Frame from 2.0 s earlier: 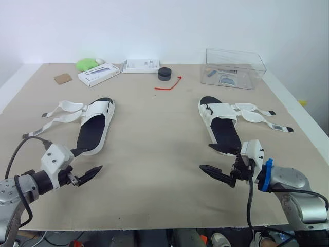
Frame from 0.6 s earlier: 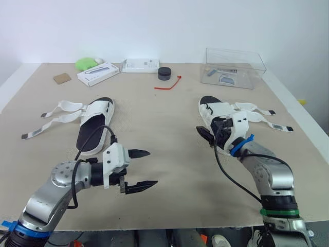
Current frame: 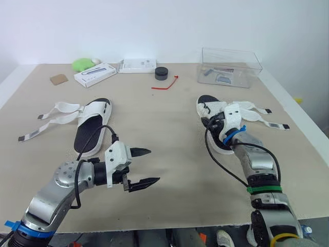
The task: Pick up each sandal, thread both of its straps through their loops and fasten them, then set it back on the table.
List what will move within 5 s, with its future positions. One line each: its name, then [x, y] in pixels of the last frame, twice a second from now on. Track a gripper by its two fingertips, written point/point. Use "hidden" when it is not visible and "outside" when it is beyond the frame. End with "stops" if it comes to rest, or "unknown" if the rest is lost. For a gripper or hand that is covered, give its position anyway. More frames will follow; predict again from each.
white sandal with black insole: [218, 122] [202, 125] [179, 156] [179, 160] [173, 164] stops
left gripper: [152, 151]/[160, 178] [147, 152]/[157, 178] [140, 151]/[148, 178] [141, 154]/[148, 180] [141, 155]/[148, 182] [141, 155]/[148, 182] [138, 160]/[143, 179] [142, 175]/[141, 178] stops
right gripper: [212, 116]/[202, 118] [197, 122]/[187, 126] [187, 164]/[179, 173] [189, 168]/[180, 177] [184, 172]/[175, 182] [185, 168]/[184, 188] [190, 150]/[191, 171] [173, 124]/[178, 127] [162, 120]/[169, 129] [157, 112]/[164, 123] [156, 112]/[161, 119]

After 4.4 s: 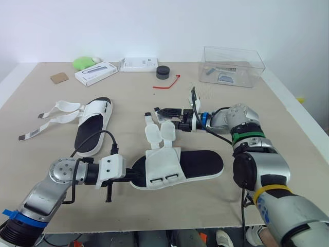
right gripper: [157, 112]/[164, 123] [156, 112]/[162, 120] [156, 112]/[159, 116] [159, 124]/[160, 125] [165, 144]/[164, 143] [168, 151]/[166, 149] [168, 138]/[166, 136] [171, 145]/[170, 142] [168, 149]/[167, 147] [174, 164]/[170, 142] [161, 175]/[158, 155]

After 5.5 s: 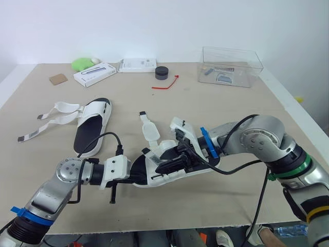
white sandal with black insole: [171, 162] [171, 162] [171, 162] [171, 162] [171, 162] [172, 162] [175, 162] [174, 158] [174, 155] stops
left gripper: [147, 178]/[145, 180] [147, 178]/[146, 180] [147, 178]/[146, 180] [147, 178]/[146, 180] [147, 178]/[145, 180] [147, 177]/[146, 179] [149, 173]/[148, 176] [148, 166]/[147, 169] [148, 161]/[147, 163] stops
right gripper: [155, 171]/[159, 158] [157, 169]/[162, 159] [155, 162]/[157, 160] [154, 151]/[156, 151] [160, 154]/[164, 159] [167, 159]/[172, 167] [176, 184]/[172, 162] [168, 185]/[168, 174] [162, 183]/[165, 182] [164, 174]/[167, 174] [167, 165]/[169, 165]

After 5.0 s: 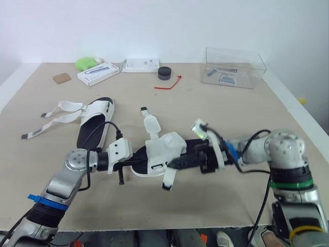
white sandal with black insole: [174, 154] [175, 154] [175, 154] [175, 155] [175, 156] [177, 158] [178, 160] [178, 160] [178, 160] [178, 158] [177, 157]
left gripper: [148, 160]/[147, 162] [149, 160]/[148, 163] [149, 160]/[148, 163] [149, 160]/[148, 163] [148, 160]/[147, 163] [148, 160]/[147, 163] [148, 160]/[147, 163] [149, 160]/[148, 163] [149, 160]/[148, 163] [149, 156]/[148, 159] [149, 151]/[148, 154]
right gripper: [167, 165]/[169, 165] [169, 146]/[172, 147] [171, 136]/[174, 137] [172, 141]/[175, 141] [173, 145]/[175, 146] [170, 148]/[173, 149] [167, 156]/[169, 156] [167, 168]/[170, 166] [180, 175]/[181, 168] [180, 178]/[182, 170] [172, 179]/[176, 172]

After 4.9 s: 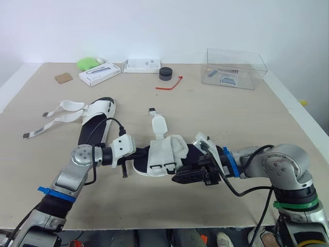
white sandal with black insole: [177, 157] [177, 155] [176, 153] [176, 151] [176, 151] [176, 151] [177, 152] [177, 152] [176, 152] [176, 151] [176, 149]
right gripper: [172, 179]/[176, 171] [172, 180]/[176, 174] [173, 181]/[176, 177] [175, 185]/[177, 182] [181, 200]/[182, 192] [187, 215]/[188, 202] [181, 181]/[189, 189] [174, 170]/[185, 183] [168, 172]/[178, 183] [166, 168]/[172, 174] [166, 145]/[169, 146]

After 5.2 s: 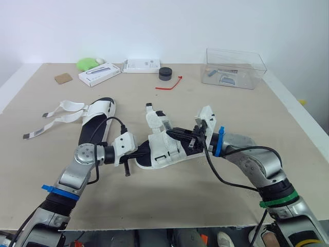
right gripper: [166, 132]/[168, 131] [166, 136]/[168, 134] [166, 120]/[169, 116] [161, 112]/[164, 109] [165, 123]/[169, 116] [168, 138]/[176, 125] [154, 113]/[158, 113] [139, 120]/[147, 122] [126, 108]/[134, 111] [128, 97]/[136, 103] [130, 86]/[139, 96]

